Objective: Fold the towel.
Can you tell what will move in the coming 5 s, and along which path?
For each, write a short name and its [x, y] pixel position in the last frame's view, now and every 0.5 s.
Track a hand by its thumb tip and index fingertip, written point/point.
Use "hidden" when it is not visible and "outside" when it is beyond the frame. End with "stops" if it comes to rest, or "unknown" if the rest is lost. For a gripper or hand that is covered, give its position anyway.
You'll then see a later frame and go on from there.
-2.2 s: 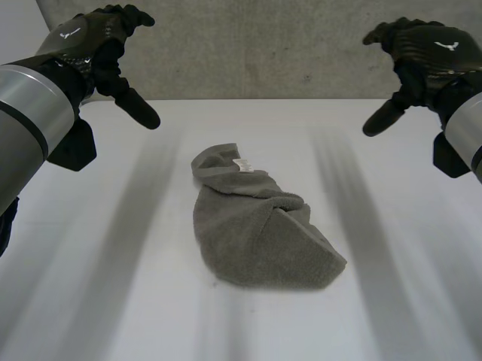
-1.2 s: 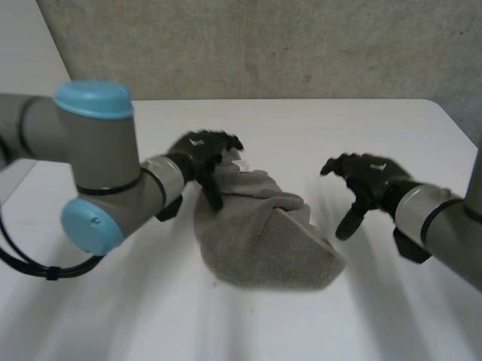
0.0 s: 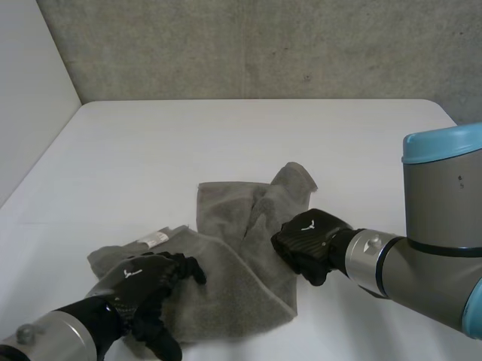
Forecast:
gray towel: [217, 265] [211, 260] [205, 254] [209, 224] [230, 156] [246, 108] [242, 142] [238, 177] [236, 198] stops
left hand: [176, 359]/[203, 281] [182, 300]/[203, 246] [188, 242]/[203, 210] [177, 189]/[188, 172] [140, 146]/[151, 129] [112, 120]/[122, 103] [121, 161]/[129, 144] [129, 202]/[136, 185] [134, 232]/[140, 212] [132, 246]/[141, 219] [130, 259]/[141, 226]
right hand: [297, 271]/[278, 249] [308, 273]/[283, 234] [318, 276]/[287, 220] [317, 256]/[285, 198] [299, 203]/[274, 163] [292, 166]/[273, 142] [329, 192]/[313, 172] [365, 219]/[354, 203] [391, 235]/[383, 222] [400, 234]/[392, 222] [409, 233]/[401, 222]

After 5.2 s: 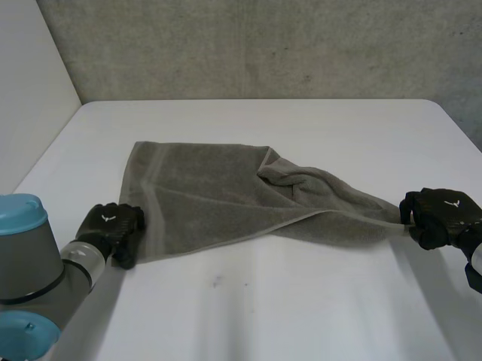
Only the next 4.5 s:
gray towel: [236, 201] [236, 201] [238, 199] [251, 195] [262, 227] [236, 69] [238, 128] [248, 187] [250, 200] [249, 196]
left hand: [129, 265]/[142, 229] [130, 268]/[140, 230] [128, 237]/[133, 221] [71, 214]/[70, 194] [87, 215]/[87, 195] outside [127, 180]/[123, 165] [96, 209]/[93, 191] [92, 210]/[88, 177] [112, 187]/[106, 134]
right hand: [413, 233]/[405, 222] [413, 234]/[404, 223] [412, 235]/[404, 223] [450, 183]/[440, 173] [436, 179]/[424, 174] outside [348, 184]/[334, 168] [411, 204]/[393, 193] [423, 198]/[404, 177] [390, 172]/[371, 128]

